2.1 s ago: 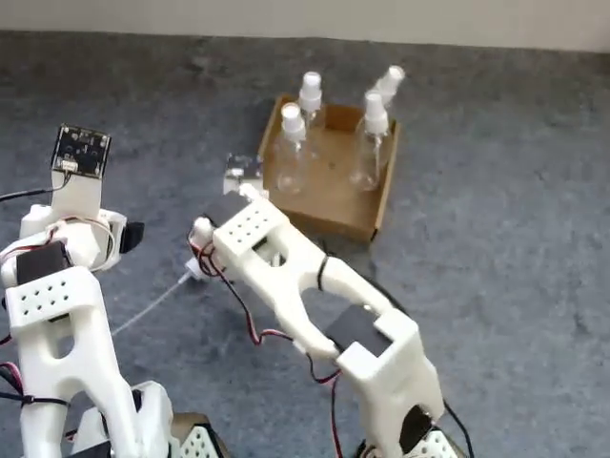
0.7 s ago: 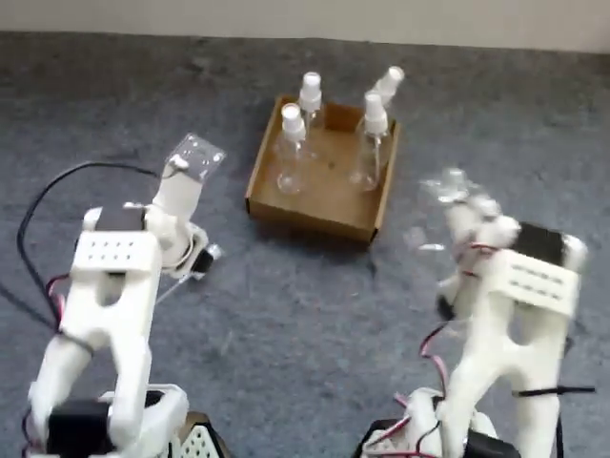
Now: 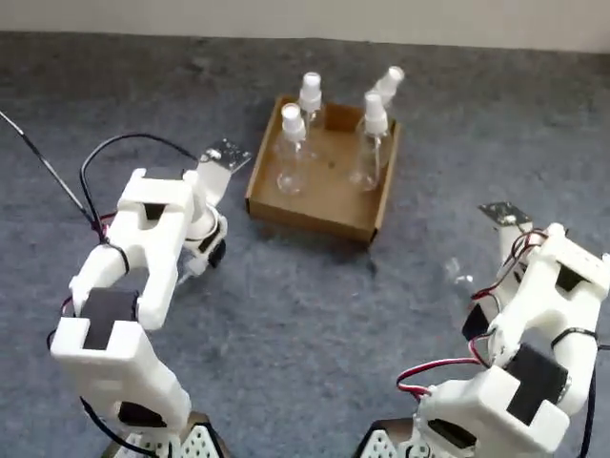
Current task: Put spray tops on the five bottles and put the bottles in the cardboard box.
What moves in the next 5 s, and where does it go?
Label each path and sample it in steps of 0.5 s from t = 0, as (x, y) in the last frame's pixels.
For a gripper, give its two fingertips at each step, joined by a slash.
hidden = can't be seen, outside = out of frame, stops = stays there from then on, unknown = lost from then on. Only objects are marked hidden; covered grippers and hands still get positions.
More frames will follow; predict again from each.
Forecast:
white spray top with tube: (189, 273) (197, 271) (208, 272) (205, 287) (205, 288) (205, 288) (205, 288) (205, 288) (205, 288) (205, 288) (175, 245)
left gripper: (185, 252)/(213, 266) (194, 251)/(213, 263) (204, 251)/(222, 263) (207, 266)/(226, 277) (208, 267)/(227, 279) (208, 267)/(227, 279) (208, 267)/(227, 279) (208, 267)/(227, 279) (208, 267)/(227, 279) (208, 267)/(227, 279) (161, 225)/(187, 227)
right gripper: (471, 315)/(496, 284) (475, 310)/(499, 282) (479, 303)/(503, 279) (460, 299)/(493, 280) (447, 303)/(486, 288) (472, 295)/(512, 287) (500, 272)/(539, 273) (499, 268)/(538, 272) (496, 272)/(534, 274) (519, 227)/(555, 230) (405, 252)/(441, 243)

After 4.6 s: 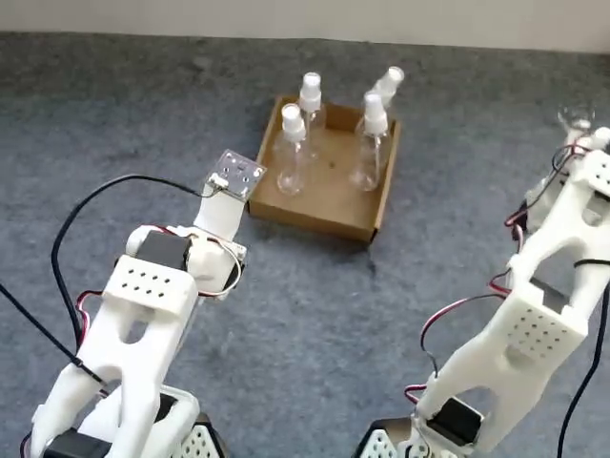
white spray top with tube: (205, 288) (168, 235) (131, 181) (145, 179) (162, 181) (183, 186) (201, 201) (223, 226) (253, 227) (268, 218) (268, 229)
clear plastic bottle: hidden hidden (252, 299) (250, 293) (249, 289) (249, 288) (251, 287) (256, 285) (268, 274) (278, 263) (272, 270)
left gripper: (208, 267)/(227, 279) (149, 215)/(177, 214) (91, 162)/(128, 150) (104, 166)/(140, 153) (122, 169)/(157, 157) (149, 172)/(182, 162) (173, 184)/(203, 177) (202, 208)/(230, 205) (227, 223)/(251, 224) (220, 225)/(240, 225) (205, 216)/(231, 216)
right gripper: (524, 216)/(560, 219) (376, 261)/(412, 249) (227, 307)/(263, 278) (224, 299)/(262, 272) (222, 294)/(261, 268) (222, 293)/(262, 267) (223, 292)/(263, 266) (231, 289)/(270, 264) (246, 275)/(286, 254) (255, 257)/(297, 241) (249, 255)/(292, 242)

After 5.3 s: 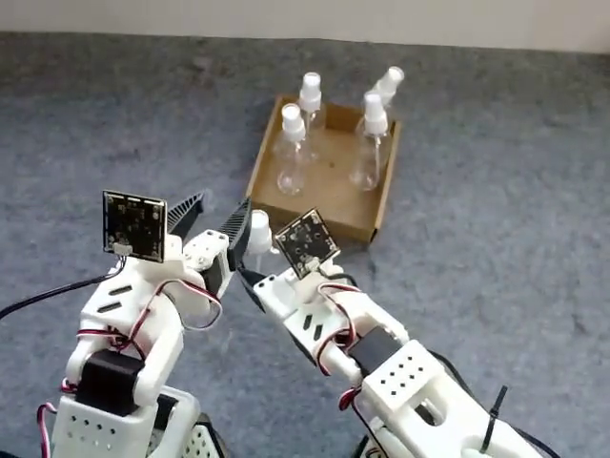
white spray top with tube: (258, 238) (257, 236) (283, 185) (289, 127) (267, 141) (253, 136) (241, 132) (267, 149) (338, 125) (344, 132) (345, 148)
clear plastic bottle: (263, 277) (263, 276) (288, 230) (295, 177) (278, 194) (272, 190) (261, 186) (274, 197) (328, 172) (335, 175) (338, 188)
left gripper: (204, 193)/(250, 198) (206, 196)/(252, 201) (211, 202)/(255, 211) (217, 219)/(265, 221) (234, 224)/(274, 239) (227, 229)/(281, 253) (230, 227)/(296, 267) (231, 213)/(292, 264) (215, 206)/(281, 230) (208, 206)/(249, 213) (209, 203)/(249, 210)
right gripper: (238, 268)/(281, 251) (239, 269)/(281, 251) (261, 221)/(306, 206) (267, 168)/(314, 156) (252, 193)/(298, 175) (244, 195)/(290, 172) (232, 185)/(279, 165) (241, 190)/(292, 174) (305, 160)/(351, 151) (315, 146)/(359, 144) (321, 160)/(362, 158)

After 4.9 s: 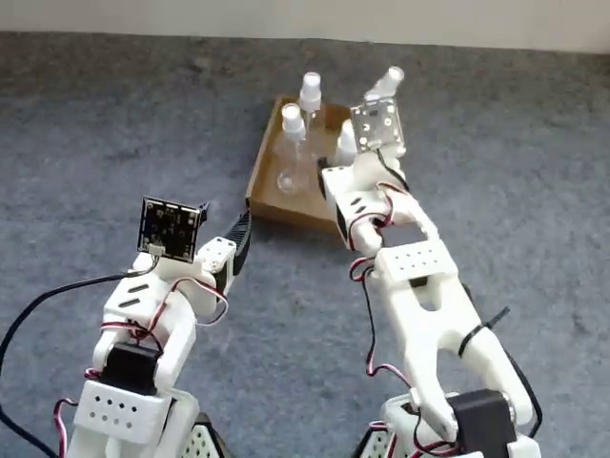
white spray top with tube: (346, 147) (342, 153) (344, 147) (343, 151) (347, 153) (348, 148) (348, 138) (347, 131) (342, 127) (339, 132) (341, 142)
clear plastic bottle: (338, 187) (338, 191) (337, 188) (336, 190) (338, 191) (338, 186) (337, 177) (337, 171) (336, 168) (335, 173) (337, 181)
right gripper: (321, 159)/(362, 157) (319, 165)/(361, 161) (318, 158)/(360, 156) (317, 165)/(360, 161) (320, 165)/(363, 162) (320, 161)/(363, 158) (319, 153)/(362, 150) (319, 148)/(362, 145) (315, 144)/(359, 142) (312, 148)/(359, 145) (314, 155)/(362, 152)

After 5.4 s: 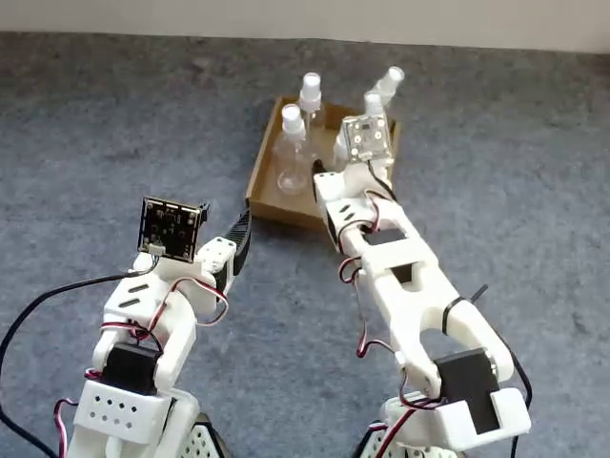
white spray top with tube: (344, 150) (343, 155) (344, 163) stops
left gripper: (208, 204)/(249, 210) (208, 204)/(249, 210) (208, 204)/(249, 210) (208, 204)/(249, 210) (189, 218)/(232, 224) (170, 233)/(215, 238) (151, 247)/(198, 252) (137, 257)/(167, 261) (116, 311)/(133, 311) (117, 317)/(134, 317) (117, 317)/(134, 317)
right gripper: (317, 160)/(365, 156) (314, 160)/(368, 156) (312, 165)/(368, 159) (318, 156)/(374, 153) (342, 193)/(391, 189) (366, 230)/(408, 225) (390, 267)/(425, 260) (386, 323)/(410, 315) (393, 326)/(413, 320) stops

